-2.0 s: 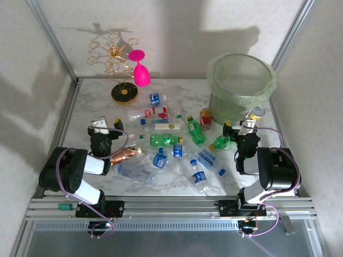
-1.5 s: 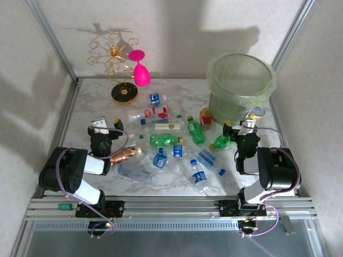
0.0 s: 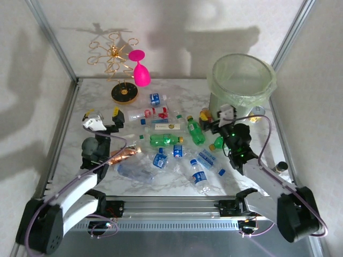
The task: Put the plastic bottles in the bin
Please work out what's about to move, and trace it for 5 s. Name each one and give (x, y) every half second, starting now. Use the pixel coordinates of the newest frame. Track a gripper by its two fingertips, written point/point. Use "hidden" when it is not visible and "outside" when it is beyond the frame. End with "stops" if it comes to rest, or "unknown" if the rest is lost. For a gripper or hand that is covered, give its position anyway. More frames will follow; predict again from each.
clear bottle with blue label and white cap: (163, 162) (163, 162) (163, 162) (163, 162) (163, 162) (162, 162) (160, 161) (159, 158) (167, 133) (208, 83) (234, 67)
robot's left gripper: (94, 109)/(115, 107) (83, 94)/(102, 84) (113, 110)/(133, 102) (117, 111)/(135, 103) (118, 110)/(136, 103) (118, 111)/(136, 104) (117, 111)/(135, 103) (117, 111)/(134, 103) (111, 103)/(128, 95) (127, 93)/(145, 88) (137, 101)/(154, 97)
robot's right gripper: (202, 113)/(222, 106) (188, 104)/(208, 100) (175, 133)/(191, 129) (157, 165)/(170, 154) (161, 169)/(172, 158) (162, 169)/(170, 159) (159, 170)/(168, 160) (160, 169)/(165, 162) (159, 145)/(166, 139) (202, 89)/(212, 88) (232, 65)/(241, 68)

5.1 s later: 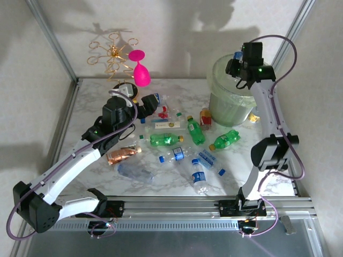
clear bottle with blue label and white cap: (237, 65) (236, 75) hidden hidden hidden hidden hidden hidden hidden hidden hidden
robot's left gripper: (137, 101)/(154, 97) (139, 102)/(155, 97) (139, 102)/(155, 97) (138, 102)/(155, 97) (138, 102)/(155, 97) (138, 102)/(155, 97) (138, 105)/(155, 100) (122, 121)/(139, 112) (128, 136)/(145, 130) (133, 120)/(150, 116) (134, 121)/(153, 118)
robot's right gripper: (231, 68)/(240, 71) (230, 82)/(238, 85) (227, 90)/(235, 92) (226, 88)/(237, 92) (227, 85)/(240, 90) (229, 76)/(244, 81) (198, 95)/(213, 93) (180, 126)/(194, 121) (190, 128)/(203, 125) (190, 132)/(202, 129) (190, 133)/(202, 130)

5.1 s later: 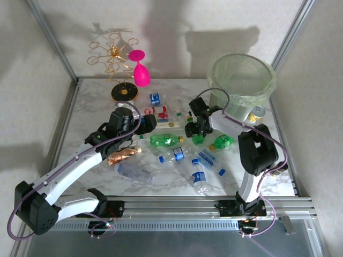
green bottle with yellow cap: (196, 131) (194, 128) (192, 122) (194, 102) (213, 70) (231, 68) hidden hidden hidden hidden hidden
bin with green liner: (240, 88) (240, 88) (240, 88) (240, 88) (240, 88) (240, 88) (240, 88) (240, 88) (240, 88) (239, 94) (239, 95)
robot's left gripper: (135, 121)/(153, 118) (136, 120)/(154, 117) (136, 120)/(154, 117) (139, 114)/(156, 111) (140, 110)/(157, 107) (141, 112)/(158, 110) (140, 112)/(158, 110) (139, 112)/(157, 109) (139, 111)/(156, 109) stops
robot's right gripper: (190, 134)/(201, 131) (191, 133)/(202, 131) (189, 130)/(199, 128) (187, 112)/(197, 110) (217, 71)/(229, 72) (229, 72)/(240, 74) (232, 86)/(242, 88) (229, 91)/(242, 94) (224, 90)/(237, 93) (229, 93)/(241, 96) (231, 83)/(245, 86)

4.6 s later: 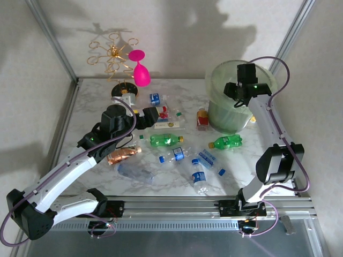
clear bottle with blue label and blue cap: (199, 177) (199, 177) (199, 177) (199, 177) (199, 177) (199, 177) (198, 175) (209, 143) (223, 103) (240, 78) (235, 82)
robot's left gripper: (138, 111)/(155, 109) (136, 111)/(154, 108) (135, 115)/(152, 112) (133, 118)/(150, 114) (134, 118)/(152, 114) (134, 120)/(152, 116) (133, 121)/(151, 118) (132, 114)/(150, 111) (134, 107)/(151, 105) (140, 111)/(156, 110) (140, 111)/(157, 110)
robot's right gripper: (229, 92)/(242, 95) (231, 80)/(246, 83) (198, 108)/(211, 106) (187, 161)/(199, 158) (192, 174)/(206, 172) (191, 180)/(204, 178) (192, 179)/(202, 177) (183, 161)/(192, 159) (194, 97)/(203, 97) (233, 76)/(241, 79) (230, 84)/(238, 86)

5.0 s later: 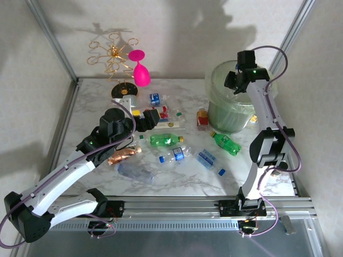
clear bottle with blue label and blue cap: (235, 82) (235, 86) (234, 90) (234, 92) (234, 92) (234, 93) (235, 97) hidden hidden hidden hidden
robot's left gripper: (140, 111)/(157, 110) (140, 111)/(157, 110) (140, 111)/(157, 110) (140, 111)/(157, 110) (140, 111)/(157, 110) (140, 111)/(157, 110) (140, 111)/(157, 110) (138, 111)/(156, 109) (129, 113)/(147, 109) (108, 119)/(128, 110) (93, 119)/(113, 108)
robot's right gripper: (230, 83)/(238, 86) (229, 86)/(237, 88) (228, 95)/(235, 97) (228, 95)/(235, 97) (227, 94)/(236, 96) (226, 93)/(237, 96) (225, 92)/(239, 96) (235, 67)/(252, 73) (197, 90)/(215, 88) (167, 142)/(179, 131) (158, 146)/(167, 134)

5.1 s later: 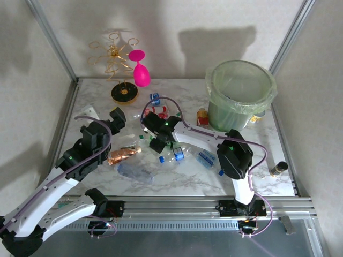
green bottle with yellow cap: (165, 140) (165, 141) (165, 142) (167, 141) (168, 140) (167, 129) (206, 93) (235, 72) (236, 77) (237, 82) (232, 88)
robot's left gripper: (95, 119)/(115, 108) (98, 119)/(119, 110) (102, 119)/(122, 111) (103, 119)/(124, 111) (104, 119)/(124, 111) (107, 112)/(127, 104) (131, 106)/(146, 106) (161, 128)/(175, 127) (175, 131)/(192, 134) (173, 129)/(190, 132) (171, 128)/(189, 131)
robot's right gripper: (158, 146)/(167, 134) (159, 146)/(167, 134) (160, 147)/(167, 136) (160, 148)/(167, 137) (163, 144)/(169, 135) (161, 132)/(169, 123) (192, 95)/(204, 90) (232, 65)/(244, 68) (231, 75)/(241, 80) (232, 78)/(241, 84) (225, 86)/(234, 92)

